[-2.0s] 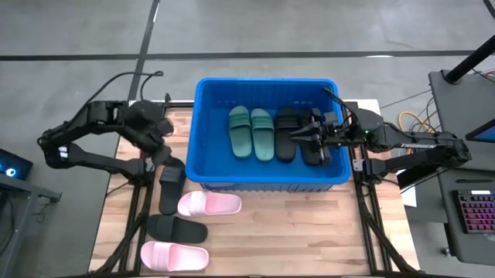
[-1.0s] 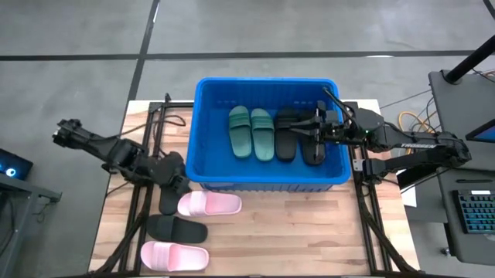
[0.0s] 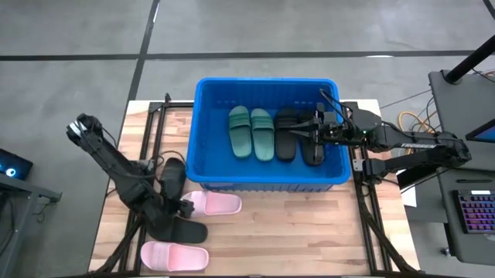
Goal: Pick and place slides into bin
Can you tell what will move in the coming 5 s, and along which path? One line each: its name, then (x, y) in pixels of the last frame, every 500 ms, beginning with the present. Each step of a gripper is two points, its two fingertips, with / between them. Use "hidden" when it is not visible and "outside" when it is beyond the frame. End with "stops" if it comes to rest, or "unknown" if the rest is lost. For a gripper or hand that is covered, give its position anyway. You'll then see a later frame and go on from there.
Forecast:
pink slide: (210, 204) (210, 204) (213, 202) (215, 202) (218, 200) (221, 198) (223, 193) (225, 187) (226, 187) (230, 186) (235, 186)
robot's left gripper: (184, 209)/(192, 211) (189, 215)/(198, 216) (197, 213)/(205, 214) (201, 211)/(207, 212) (203, 211)/(203, 211) (199, 214)/(199, 214) (200, 193)/(200, 193) (201, 191)/(201, 191) (201, 188)/(201, 188) (206, 190)/(206, 190) (209, 189)/(209, 189)
robot's right gripper: (289, 131)/(289, 128) (289, 131)/(289, 128) (289, 131)/(289, 128) (289, 131)/(290, 128) (289, 131)/(290, 128) (291, 140)/(290, 135) (280, 158)/(277, 145) (249, 166)/(245, 155) (232, 181)/(227, 173) stops

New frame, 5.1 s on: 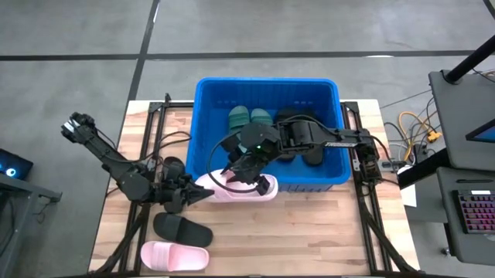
pink slide: (236, 187) (236, 181) (241, 158) (241, 131) (236, 117) (238, 128) (242, 144) (243, 151) (242, 157) (235, 169) (232, 168)
robot's left gripper: (211, 189)/(211, 189) (211, 184)/(211, 184) (207, 166)/(206, 172) (171, 123)/(173, 134) (154, 117)/(154, 129) (142, 104)/(142, 112) (136, 97)/(139, 101) stops
robot's right gripper: (228, 180)/(223, 173) (224, 169)/(224, 169) (235, 147)/(235, 147) (239, 115)/(239, 115) (233, 96)/(233, 96) (231, 113)/(231, 113) (236, 135)/(236, 135) (234, 143)/(234, 143) (233, 153)/(233, 153) (226, 164)/(226, 164) (222, 165)/(222, 165)

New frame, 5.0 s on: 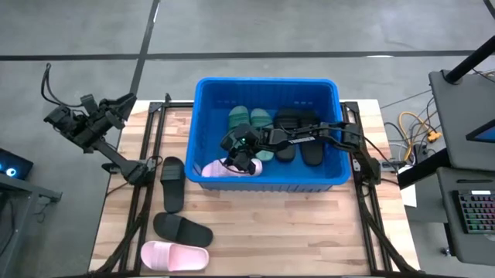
robot's left gripper: (136, 96)/(139, 100) (135, 96)/(138, 99) (135, 96)/(138, 99) (136, 96)/(139, 100) (145, 106)/(144, 114) (174, 140)/(170, 148) (188, 201)/(189, 202) (175, 247)/(185, 249) (163, 258)/(176, 260) (158, 257)/(171, 259) (155, 255)/(167, 257)
robot's right gripper: (222, 165)/(222, 165) (224, 167)/(221, 163) (228, 163)/(222, 156) (229, 137)/(225, 129) (242, 95)/(245, 85) (256, 93)/(259, 83) (273, 97)/(276, 87) (272, 102)/(275, 93) (266, 107)/(269, 98) stops

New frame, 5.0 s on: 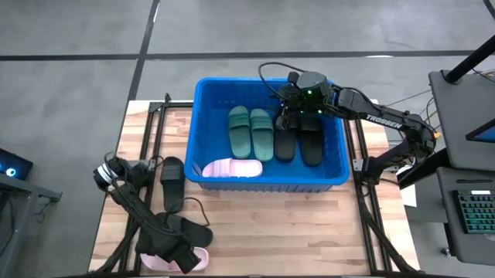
pink slide: (175, 257) (173, 259) (181, 247) (188, 235) (197, 214) (208, 175) (220, 136) (226, 134) (230, 147) (239, 152) (248, 155)
black slide: (183, 230) (183, 230) (196, 218) stops
robot's left gripper: (155, 255)/(167, 257) (157, 257)/(157, 257) (169, 242)/(169, 242) (178, 230)/(178, 230) (198, 196)/(198, 196) (202, 137)/(202, 137) (212, 114)/(212, 114) (233, 124)/(233, 124) (228, 130)/(228, 130) (241, 143)/(241, 143) (246, 137)/(246, 137)
robot's right gripper: (265, 105)/(267, 97) (265, 105)/(267, 97) (270, 101)/(272, 94) (279, 100)/(281, 92) (285, 101)/(287, 93) (291, 102)/(290, 95) (310, 98)/(307, 89) (288, 106)/(288, 94) (281, 104)/(280, 92) (278, 129)/(273, 119) (278, 141)/(271, 132)

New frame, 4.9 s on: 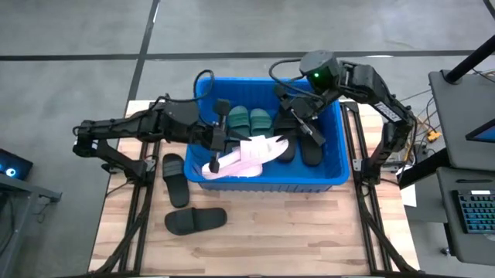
pink slide: (246, 156) (256, 152) (256, 148) (261, 145) (268, 134) (274, 122) (280, 110) (281, 110) (280, 95) (281, 111) (299, 133)
robot's left gripper: (246, 139)/(246, 139) (255, 134)/(255, 134) (255, 129)/(255, 129) (262, 128)/(262, 128) (261, 125)/(261, 125) (249, 103)/(251, 112) (225, 80)/(229, 90) (229, 78)/(233, 87) (188, 51)/(195, 60) (168, 46)/(176, 55) (194, 60)/(200, 65)
robot's right gripper: (279, 141)/(272, 132) (278, 142)/(271, 133) (281, 141)/(275, 132) (279, 138)/(274, 131) (277, 133)/(277, 133) (285, 117)/(285, 117) (299, 100)/(299, 100) (305, 98)/(305, 98) (312, 90)/(312, 89) (301, 107)/(301, 106) (315, 131)/(315, 131)

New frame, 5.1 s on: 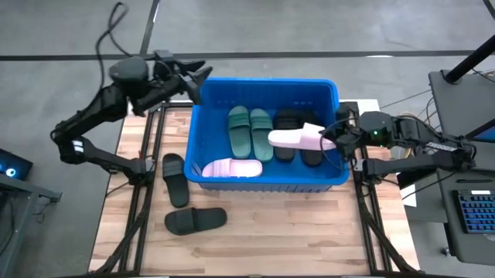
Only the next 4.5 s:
pink slide: (303, 138) (303, 152) (302, 164) (302, 166) (306, 168) stops
robot's left gripper: (200, 62)/(206, 67) (226, 69)/(233, 74) (227, 70)/(234, 75) (225, 71)/(232, 76) (225, 74)/(231, 79) (225, 74)/(232, 79) (225, 74)/(232, 79) (237, 87)/(242, 93) (240, 92)/(245, 98) (232, 87)/(236, 94)
robot's right gripper: (318, 134)/(318, 134) (316, 155)/(316, 155) (314, 158)/(314, 158) (309, 161)/(309, 161) (308, 163)/(308, 163) (314, 166)/(310, 162) (324, 166)/(317, 160) (328, 161)/(325, 157) (332, 166)/(332, 166) (335, 171)/(335, 171)

